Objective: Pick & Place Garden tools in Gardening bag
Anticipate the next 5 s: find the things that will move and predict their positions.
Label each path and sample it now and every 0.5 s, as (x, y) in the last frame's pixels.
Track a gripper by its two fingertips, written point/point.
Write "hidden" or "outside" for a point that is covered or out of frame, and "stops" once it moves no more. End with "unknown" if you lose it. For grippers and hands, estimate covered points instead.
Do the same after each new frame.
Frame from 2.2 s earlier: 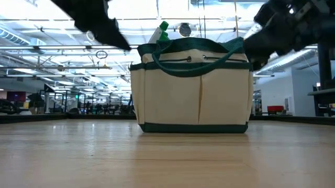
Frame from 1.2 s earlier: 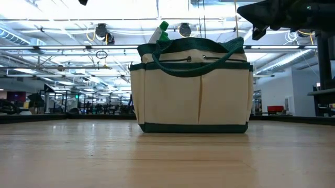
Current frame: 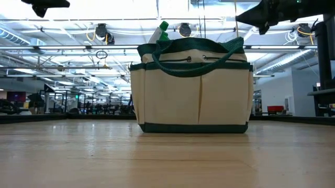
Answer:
robot's left gripper: (72, 5)/(72, 5) (74, 17)/(74, 17) (79, 25)/(79, 25) (79, 26)/(79, 26) (79, 27)/(79, 27) (79, 27)/(79, 27) (80, 30)/(79, 30) (80, 31)/(80, 31) (80, 34)/(80, 34) (80, 39)/(80, 39) (81, 52)/(81, 52)
robot's right gripper: (236, 17)/(236, 17) (246, 14)/(246, 14) (248, 15)/(248, 15) (247, 30)/(247, 30) (250, 37)/(250, 37) (255, 38)/(255, 38) (258, 40)/(258, 40) (257, 46)/(257, 46) (256, 50)/(256, 50) (256, 54)/(256, 54) (256, 54)/(256, 54)

